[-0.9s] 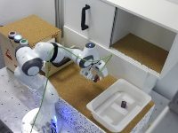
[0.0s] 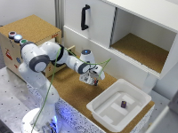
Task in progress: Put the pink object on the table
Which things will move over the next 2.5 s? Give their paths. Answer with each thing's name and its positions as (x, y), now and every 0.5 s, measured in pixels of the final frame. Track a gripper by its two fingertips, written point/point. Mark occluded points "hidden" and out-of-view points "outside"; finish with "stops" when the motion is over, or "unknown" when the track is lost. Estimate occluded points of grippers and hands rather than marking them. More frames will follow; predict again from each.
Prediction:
gripper: (97, 79)/(94, 78) (102, 76)/(95, 73) (99, 68)/(91, 65) (93, 60)/(84, 57) (84, 49)/(75, 46) (73, 43)/(64, 40)

